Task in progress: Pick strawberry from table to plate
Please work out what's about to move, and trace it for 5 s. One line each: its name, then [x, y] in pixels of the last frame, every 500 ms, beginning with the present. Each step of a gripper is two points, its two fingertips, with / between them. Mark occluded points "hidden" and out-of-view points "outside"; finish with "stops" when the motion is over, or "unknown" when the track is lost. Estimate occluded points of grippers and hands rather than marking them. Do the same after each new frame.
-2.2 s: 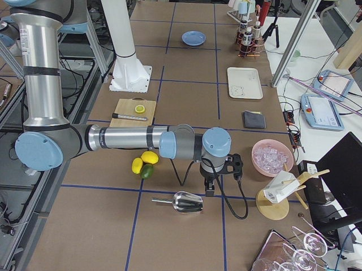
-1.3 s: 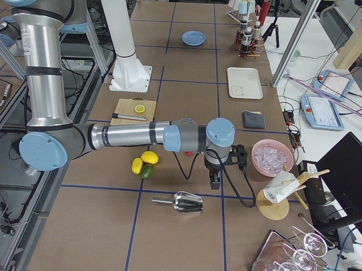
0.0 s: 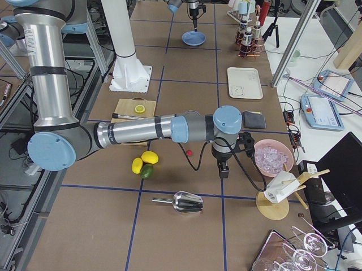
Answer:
blue plate: [193, 38] [193, 38] [193, 38] [193, 38] [193, 38] [198, 42] [204, 46] [209, 51] [202, 62] [194, 74] [191, 78]
robot's left gripper: [195, 29]/[195, 33] [194, 32]/[194, 35] [193, 33]/[193, 35] [193, 34]/[193, 35] [193, 34]/[193, 35] [192, 33]/[192, 33] [203, 30]/[203, 30] [205, 44]/[205, 44] [192, 63]/[192, 63] [186, 69]/[186, 69] [185, 67]/[187, 69]
robot's right gripper: [218, 155]/[221, 175] [218, 154]/[221, 174] [218, 154]/[221, 173] [218, 153]/[222, 173] [218, 153]/[222, 173] [218, 153]/[222, 172] [219, 150]/[222, 170] [220, 148]/[222, 168] [220, 147]/[222, 166] stops

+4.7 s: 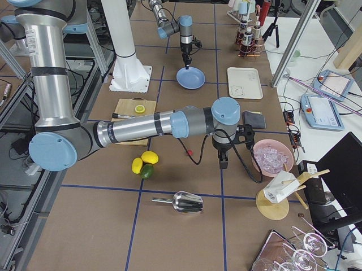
red strawberry: [189, 152] [189, 152] [189, 152] hidden hidden hidden [189, 152] [194, 144] [202, 128] [198, 108] [195, 87]
robot's left gripper: [185, 69]/[186, 70] [187, 63]/[190, 66] [195, 50]/[197, 55] [202, 38]/[203, 43] [207, 31]/[206, 37] [207, 30]/[207, 36] [207, 30]/[207, 36] [210, 26]/[210, 32] [215, 16]/[213, 23] [219, 3]/[216, 10] outside/[214, 6]
robot's right gripper: [220, 145]/[222, 165] [219, 142]/[221, 161] [209, 141]/[210, 158] [195, 141]/[195, 156] [191, 144]/[191, 157] [189, 147]/[189, 157] [189, 149]/[189, 156] [192, 145]/[192, 150] [203, 123]/[204, 128] [201, 94]/[201, 98] [195, 82]/[195, 85]

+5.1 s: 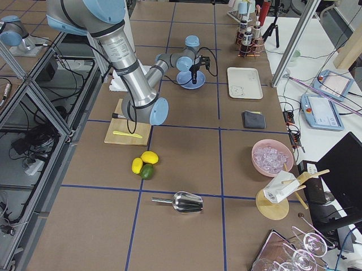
robot's left gripper: outside/[213, 6] outside/[213, 5] outside/[213, 6] outside/[213, 5] outside/[213, 3] outside/[212, 3] outside/[210, 2] outside/[209, 1] outside outside outside
robot's right gripper: [194, 81]/[195, 84] [194, 78]/[194, 81] [193, 78]/[193, 81] [193, 74]/[193, 82] [204, 77]/[204, 86] [217, 99]/[219, 111] [207, 140]/[211, 156] [195, 171]/[199, 191] [195, 179]/[200, 199] [202, 174]/[205, 195] [203, 173]/[205, 194]

